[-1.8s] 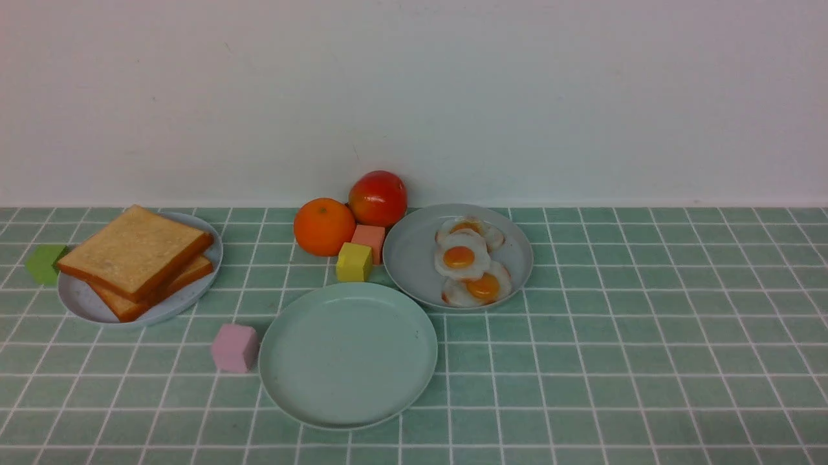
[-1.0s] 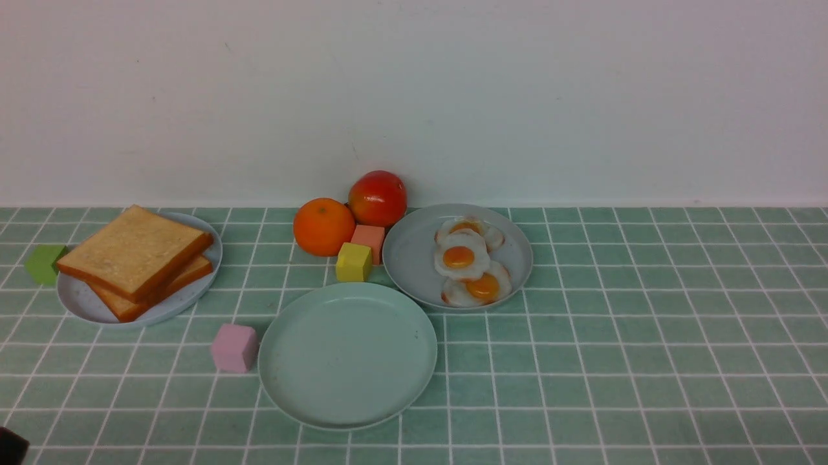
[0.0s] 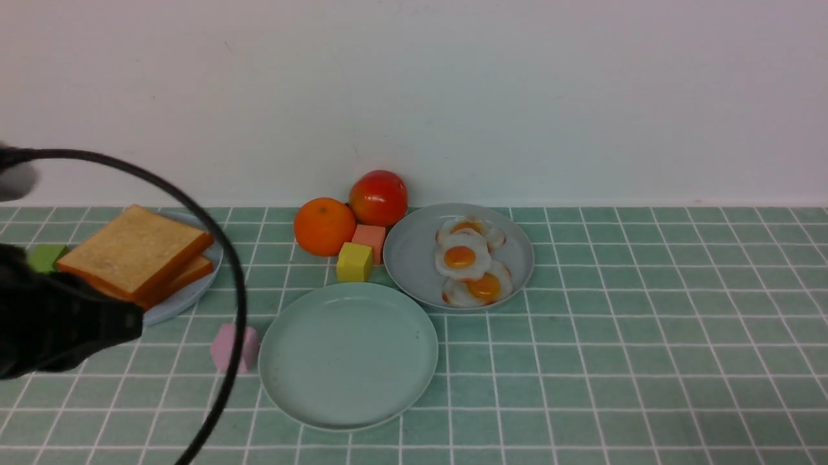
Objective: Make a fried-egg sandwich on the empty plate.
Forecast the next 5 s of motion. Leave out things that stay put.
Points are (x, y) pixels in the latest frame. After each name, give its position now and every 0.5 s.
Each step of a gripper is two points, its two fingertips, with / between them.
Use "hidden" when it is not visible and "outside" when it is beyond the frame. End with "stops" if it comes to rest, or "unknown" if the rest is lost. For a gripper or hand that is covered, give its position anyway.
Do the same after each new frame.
toast slice: (135, 251) (135, 251) (135, 251) (140, 239) (154, 211) (315, 313) (351, 351) (352, 357) stops
robot's left gripper: (133, 321)/(133, 321) (142, 263)/(142, 263) (137, 249)/(170, 261) (154, 271)/(164, 276) (143, 224)/(148, 226) (362, 341)/(366, 345) (366, 365)/(373, 374) (351, 269)/(380, 289) (179, 291)/(179, 291) (142, 327)/(142, 327) (142, 325)/(142, 325)
robot's right gripper: outside outside (800, 390)/(801, 388) (794, 391)/(796, 389) (795, 397)/(797, 394) (796, 396)/(798, 393) (802, 414)/(809, 404) (684, 351)/(716, 329) (526, 279)/(548, 276) (483, 245)/(507, 251) (477, 246)/(502, 253)

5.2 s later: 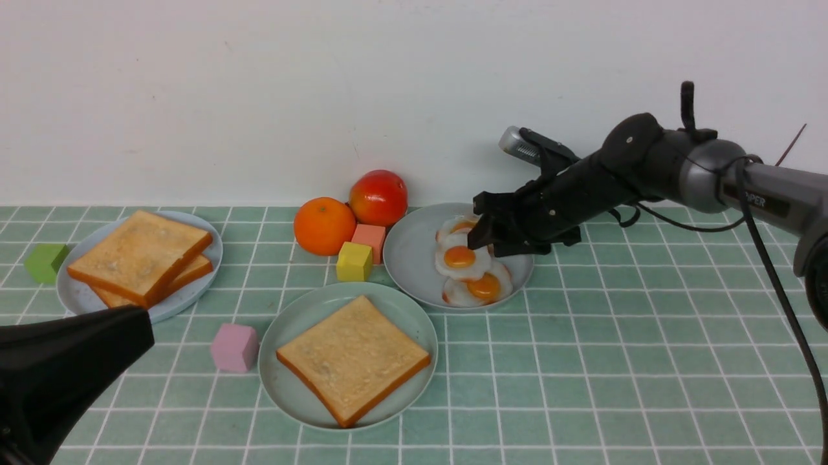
fried egg: (462, 257) (462, 257) (457, 257) (455, 257) (461, 251) (470, 250) (398, 310) (355, 348) stops
robot's left gripper: (143, 325)/(143, 325) (155, 327)/(155, 327) (155, 327)/(155, 327) (155, 327)/(155, 327) (155, 327)/(155, 327) (144, 351)/(144, 351) (132, 353)/(133, 353) (132, 363)/(134, 364) (226, 370)/(226, 370) (145, 268)/(146, 268) (135, 256)/(172, 272)
robot's right gripper: (470, 241)/(494, 249) (470, 239)/(494, 245) (464, 247)/(488, 253) (469, 249)/(477, 251) (479, 231)/(484, 233) (490, 226)/(496, 227) (370, 317)/(376, 317) (365, 322)/(391, 326) (594, 275)/(595, 275) (757, 303)/(759, 302) (752, 356)/(754, 355)

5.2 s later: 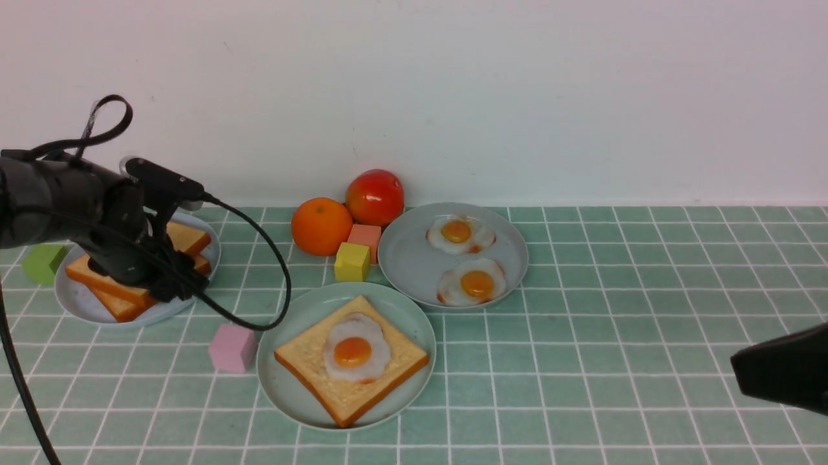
toast slice: (140, 257) (137, 256) (192, 220) (351, 318) (352, 340) (352, 346) stops
robot's left gripper: (142, 274)/(177, 290) (148, 276)/(160, 281) (205, 240)/(214, 244) (347, 336)/(354, 344) (353, 363)/(359, 371) (351, 362)/(375, 389) (326, 253)/(334, 257) (121, 404)/(121, 404) outside outside outside
robot's right gripper: (742, 372)/(745, 371) (736, 363)/(739, 361) (736, 363)/(740, 361) (736, 365)/(740, 362) (736, 366)/(741, 363) (736, 366)/(741, 363) (771, 381)/(777, 377) outside outside outside outside

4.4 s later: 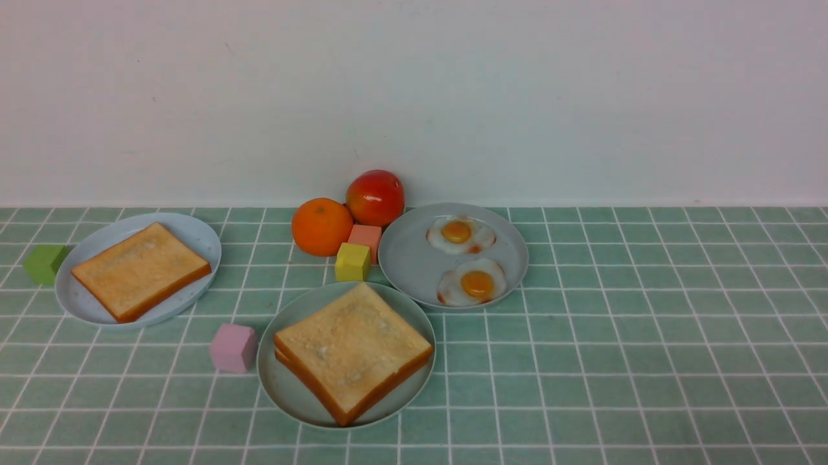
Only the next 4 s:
robot's left gripper: outside outside outside outside (38, 442)/(38, 442) outside stops

